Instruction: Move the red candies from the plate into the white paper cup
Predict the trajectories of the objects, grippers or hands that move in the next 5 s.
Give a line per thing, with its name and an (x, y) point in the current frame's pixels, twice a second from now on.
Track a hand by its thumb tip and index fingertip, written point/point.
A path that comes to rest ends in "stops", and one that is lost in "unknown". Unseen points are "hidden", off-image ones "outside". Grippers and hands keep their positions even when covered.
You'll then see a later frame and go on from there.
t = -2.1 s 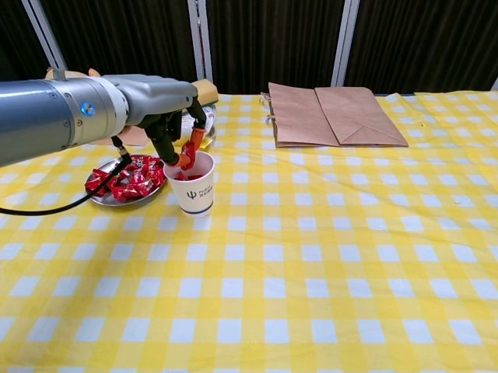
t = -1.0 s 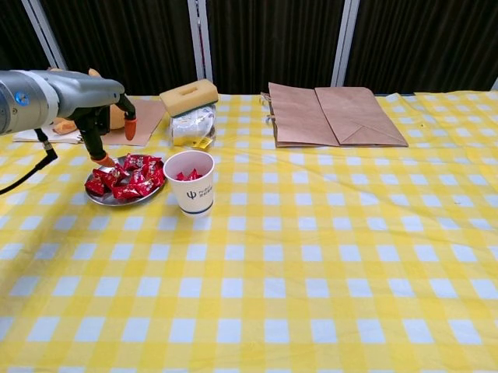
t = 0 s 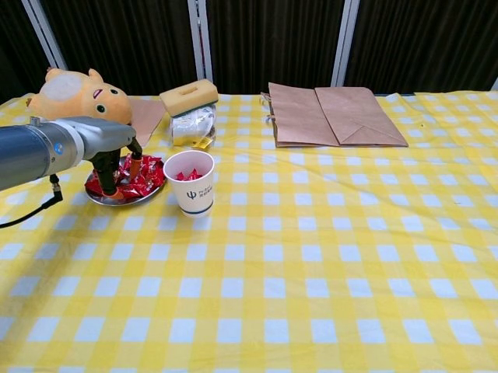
red wrapped candy: (128, 190) (128, 189) (128, 184) (127, 144) (159, 132) (184, 158) (191, 174) stops
five-fingered robot hand: (122, 197)/(133, 176) (124, 199)/(133, 178) (124, 193)/(134, 178) (128, 151)/(133, 141) (162, 140)/(167, 131) (179, 163)/(188, 150) (174, 156)/(185, 141) (119, 153)/(131, 130) (89, 175)/(100, 150) (102, 187)/(111, 166) (108, 188)/(116, 171)

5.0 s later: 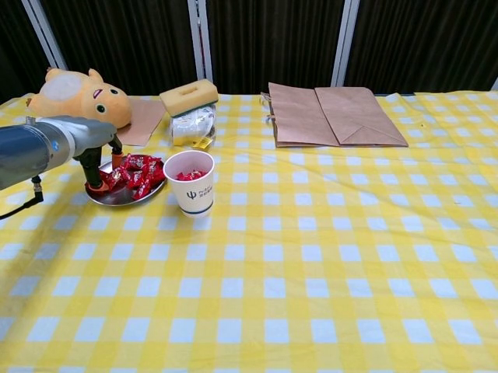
red wrapped candy: (118, 175) (121, 178) (121, 179) (132, 135) (177, 133) (186, 153) (189, 163) (184, 164) stops
five-fingered robot hand: (108, 188)/(116, 171) (119, 186)/(126, 172) (118, 183)/(123, 174) (132, 141)/(137, 130) (179, 139)/(185, 127) (188, 160)/(193, 147) (180, 164)/(187, 148) (141, 152)/(151, 132) (108, 164)/(118, 142) (103, 183)/(112, 159) (111, 187)/(121, 165)

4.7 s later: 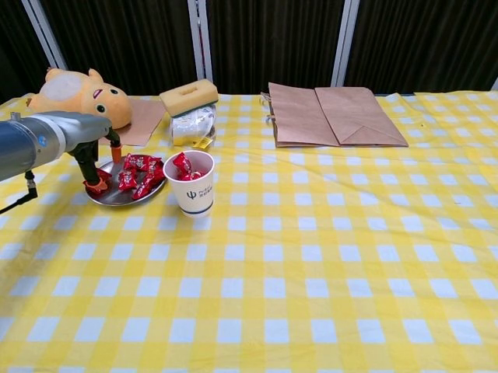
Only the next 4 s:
red wrapped candy: (128, 180) (128, 179) (123, 182) (119, 173) (135, 147) (181, 131) (189, 154) (193, 166) (192, 166)
five-fingered robot hand: (107, 187)/(117, 163) (114, 187)/(124, 166) (121, 190)/(128, 176) (122, 180)/(126, 171) (138, 154)/(141, 144) (186, 140)/(191, 130) (192, 162)/(198, 149) (187, 160)/(200, 138) (158, 121)/(181, 80)

